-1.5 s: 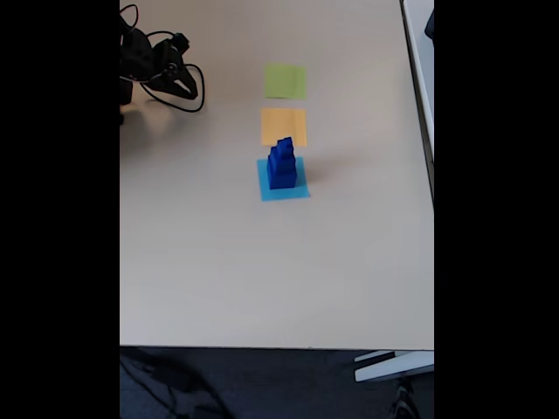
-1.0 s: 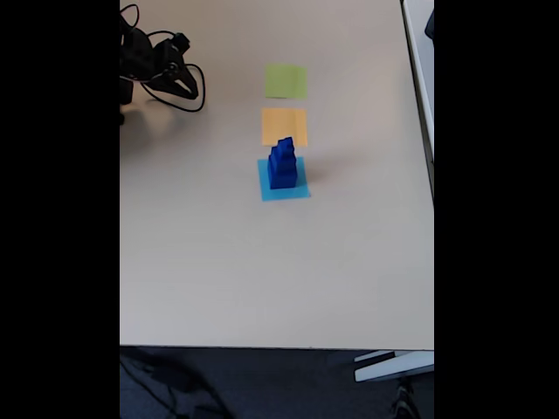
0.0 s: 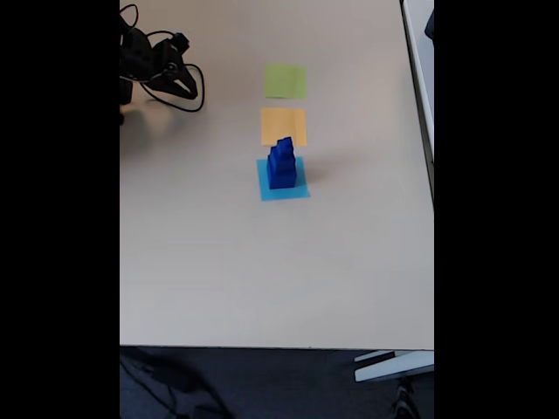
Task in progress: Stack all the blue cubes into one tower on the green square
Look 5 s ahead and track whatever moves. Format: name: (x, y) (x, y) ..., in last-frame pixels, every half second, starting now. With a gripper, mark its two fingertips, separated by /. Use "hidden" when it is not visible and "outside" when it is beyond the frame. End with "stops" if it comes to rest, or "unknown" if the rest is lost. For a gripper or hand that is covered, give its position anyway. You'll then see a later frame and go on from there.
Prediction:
gripper: (194, 99)/(194, 99) (195, 99)/(195, 99) (195, 99)/(195, 99) (195, 99)/(195, 99) (195, 99)/(195, 99) (195, 99)/(195, 99) (195, 99)/(195, 99) (195, 99)/(195, 99) (195, 99)/(195, 99) (212, 91)/(212, 91) (219, 66)/(219, 66)

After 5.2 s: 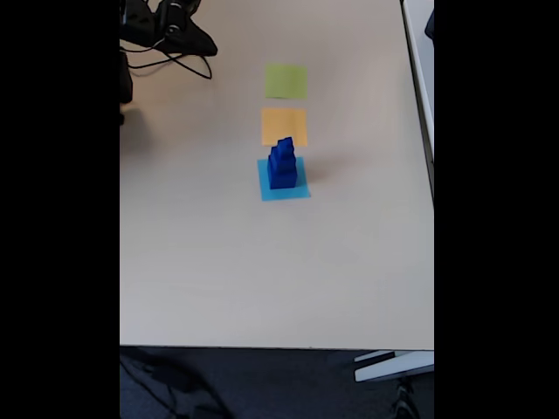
gripper: (218, 54)/(218, 54) (232, 45)/(232, 45) (256, 59)/(256, 59) (271, 77)/(271, 77) (276, 107)/(276, 107) (281, 122)/(281, 122) (288, 125)/(289, 127) (295, 125)/(295, 131) (295, 128)/(295, 135) (294, 132)/(294, 140) (293, 132)/(293, 142)

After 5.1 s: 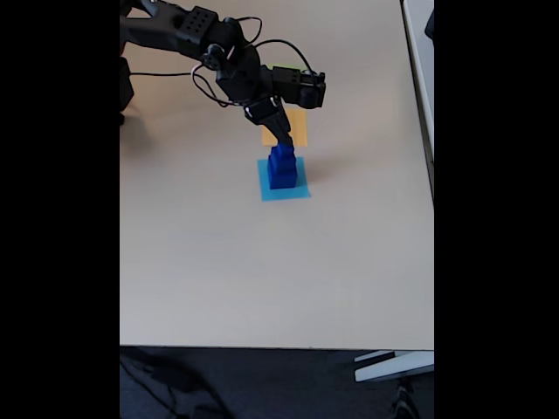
tiny blue cube: (288, 141) (288, 141) (289, 142) (289, 142) (289, 140) (292, 135) (296, 119) (295, 102) (287, 103) (284, 118) (282, 121)
gripper: (292, 133)/(292, 143) (291, 137)/(291, 147) (291, 139)/(291, 147) (291, 140)/(291, 146) (292, 140)/(292, 143) (294, 135)/(294, 137) (294, 115)/(295, 117) (300, 99)/(300, 101) (289, 103)/(289, 105) (286, 118)/(286, 120) (287, 120)/(287, 127)

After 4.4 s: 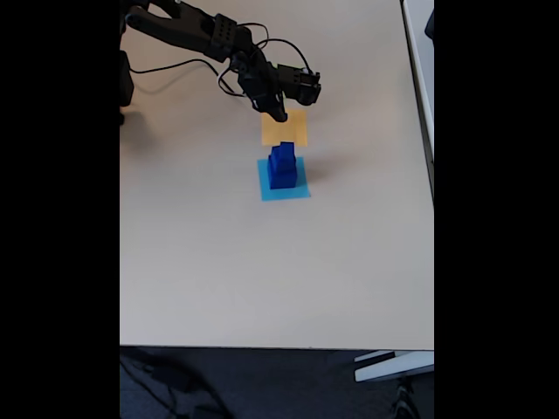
small blue cube: (286, 150) (286, 150) (286, 150) (286, 150) (286, 150) (286, 150) (286, 150) (286, 150) (286, 148) (288, 143) (291, 135)
gripper: (286, 116)/(286, 118) (287, 119)/(287, 125) (300, 112)/(304, 127) (321, 94)/(329, 107) (304, 115)/(310, 130) (294, 134)/(298, 150) (293, 137)/(296, 152) (289, 142)/(291, 156) (288, 144)/(290, 156) (287, 145)/(288, 153) (292, 133)/(294, 140)

